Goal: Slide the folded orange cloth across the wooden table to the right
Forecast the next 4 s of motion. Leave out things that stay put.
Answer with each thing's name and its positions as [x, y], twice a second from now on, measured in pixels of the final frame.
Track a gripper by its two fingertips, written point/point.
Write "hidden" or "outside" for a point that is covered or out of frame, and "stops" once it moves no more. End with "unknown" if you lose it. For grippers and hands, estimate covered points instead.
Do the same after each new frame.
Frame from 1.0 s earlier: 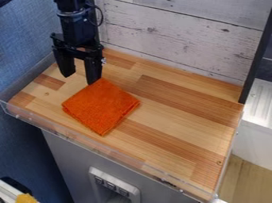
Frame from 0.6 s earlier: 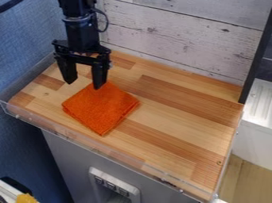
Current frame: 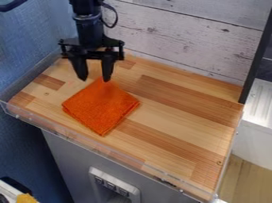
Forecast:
folded orange cloth: [101, 106] [101, 106] [101, 106] [105, 108] [127, 114] [152, 122] [168, 126] [173, 126] [176, 126]
black robot gripper: [84, 80]/[106, 81] [98, 90]/[105, 89] [101, 99]/[106, 98] [107, 108]/[112, 107] [129, 113]/[134, 114] [153, 122]/[158, 123] [169, 126]/[174, 128] [174, 127]/[178, 128] [177, 125]/[182, 127]

